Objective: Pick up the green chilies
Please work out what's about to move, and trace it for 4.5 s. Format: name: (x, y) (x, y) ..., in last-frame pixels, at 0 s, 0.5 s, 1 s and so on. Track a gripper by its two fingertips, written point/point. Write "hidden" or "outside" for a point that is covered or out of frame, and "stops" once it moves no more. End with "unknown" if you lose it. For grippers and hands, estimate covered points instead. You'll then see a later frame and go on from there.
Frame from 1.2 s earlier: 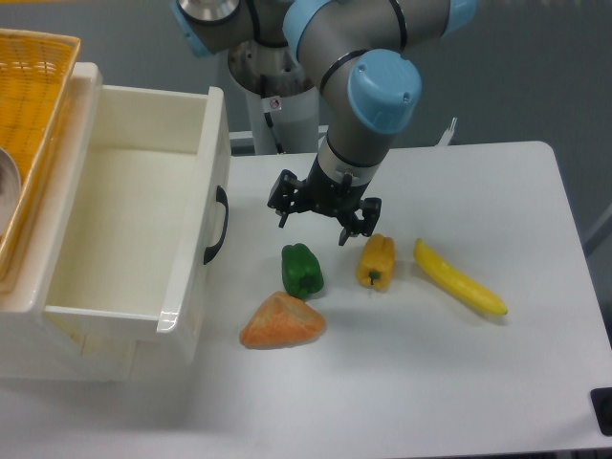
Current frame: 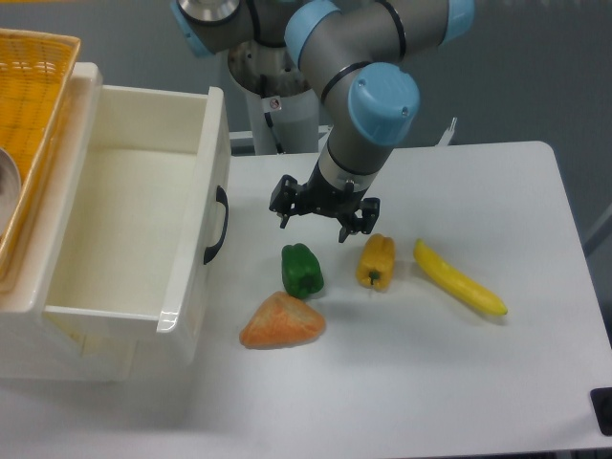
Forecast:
green bell pepper: (301, 271) (301, 271) (301, 271) (301, 271) (301, 271) (301, 271) (302, 272) (303, 274) (318, 269) (338, 250)
gripper: (338, 237)/(284, 223) (332, 242)/(281, 238) (329, 252)/(280, 249) (321, 265)/(274, 262) (321, 266)/(274, 263) (320, 269)/(274, 267) (318, 273)/(278, 271) (308, 276)/(287, 275) (325, 273)/(303, 269) (345, 253)/(325, 244)

